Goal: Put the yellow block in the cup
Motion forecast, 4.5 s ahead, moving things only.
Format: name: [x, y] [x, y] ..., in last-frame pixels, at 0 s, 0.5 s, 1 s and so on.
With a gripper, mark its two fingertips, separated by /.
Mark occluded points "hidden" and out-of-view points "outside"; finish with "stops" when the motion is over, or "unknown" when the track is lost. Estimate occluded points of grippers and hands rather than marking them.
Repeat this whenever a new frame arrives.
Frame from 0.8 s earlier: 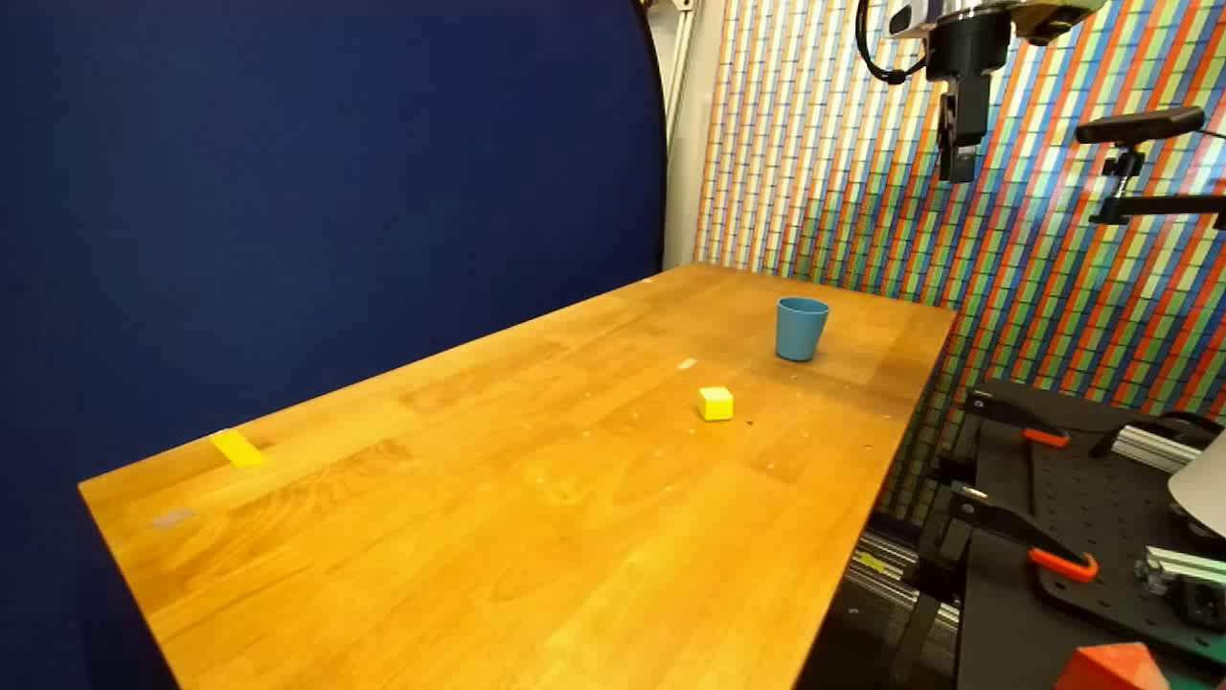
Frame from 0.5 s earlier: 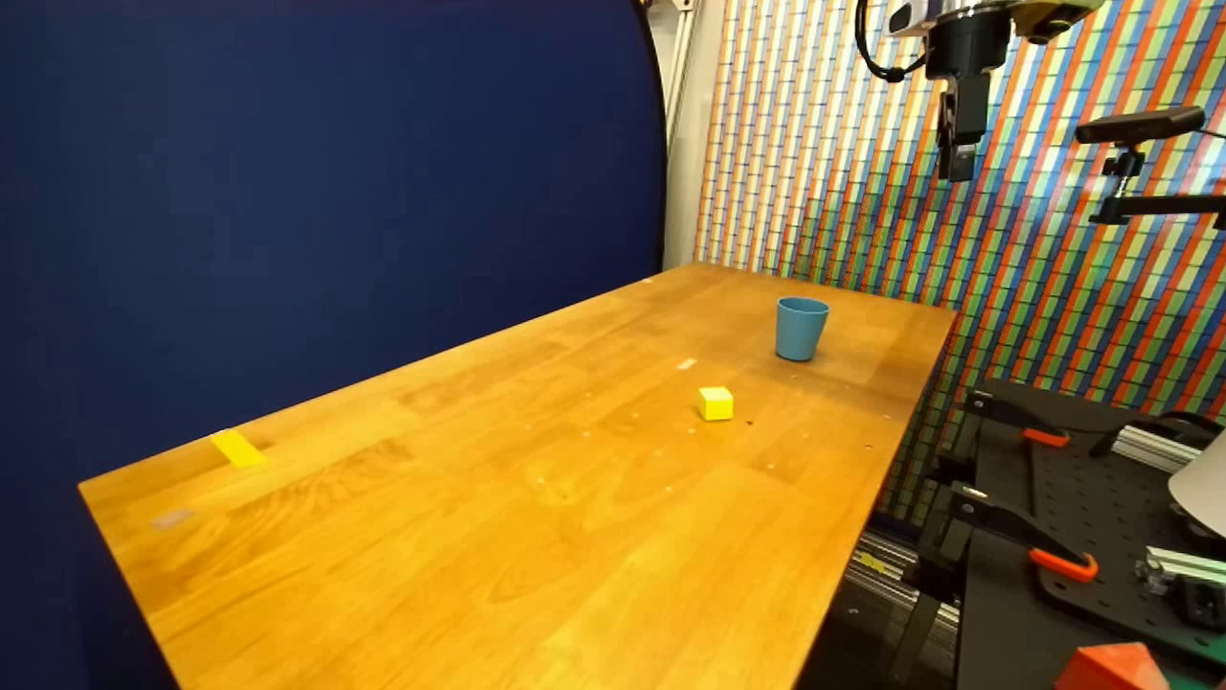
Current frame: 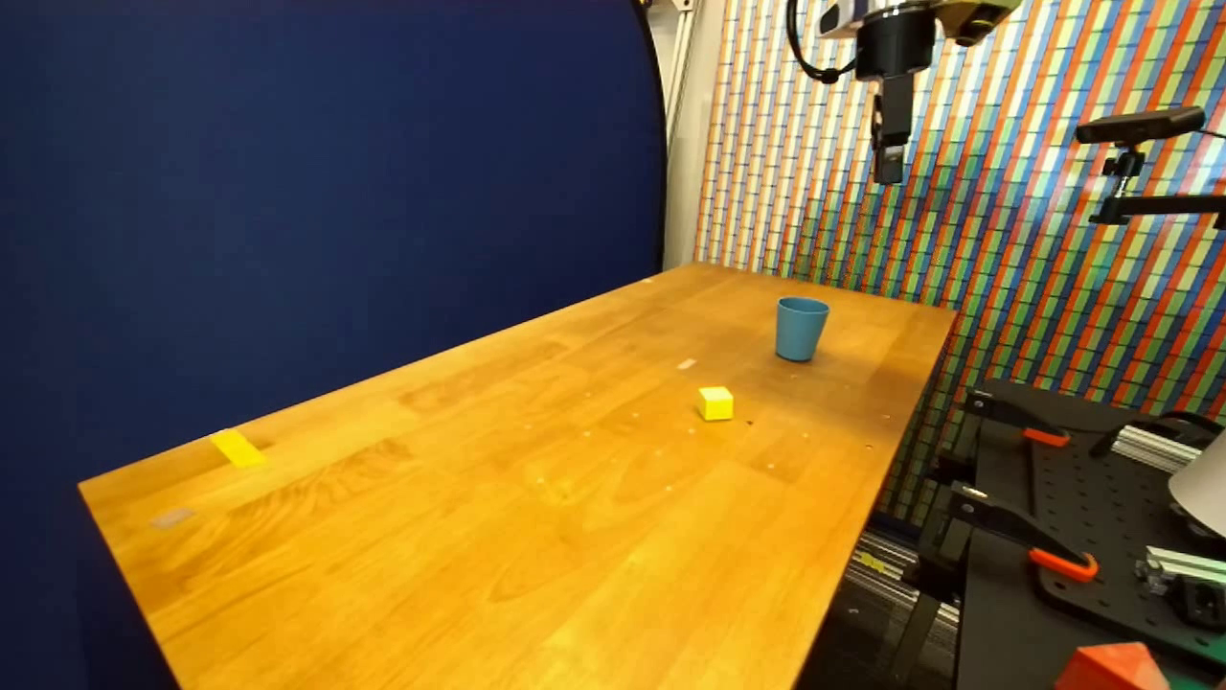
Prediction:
yellow block: [715, 404] [715, 404] [715, 404] [715, 404] [715, 404] [719, 362] [754, 297] [799, 264] [810, 289] [812, 309]
gripper: [884, 182]/[893, 185] [763, 256]/[763, 269] [727, 333]/[722, 353] [726, 368]/[723, 391] [724, 393]/[723, 414] [719, 389]/[717, 399] [763, 283]/[754, 288] [806, 273]/[792, 275] [823, 292]/[806, 295] [834, 294]/[800, 298]

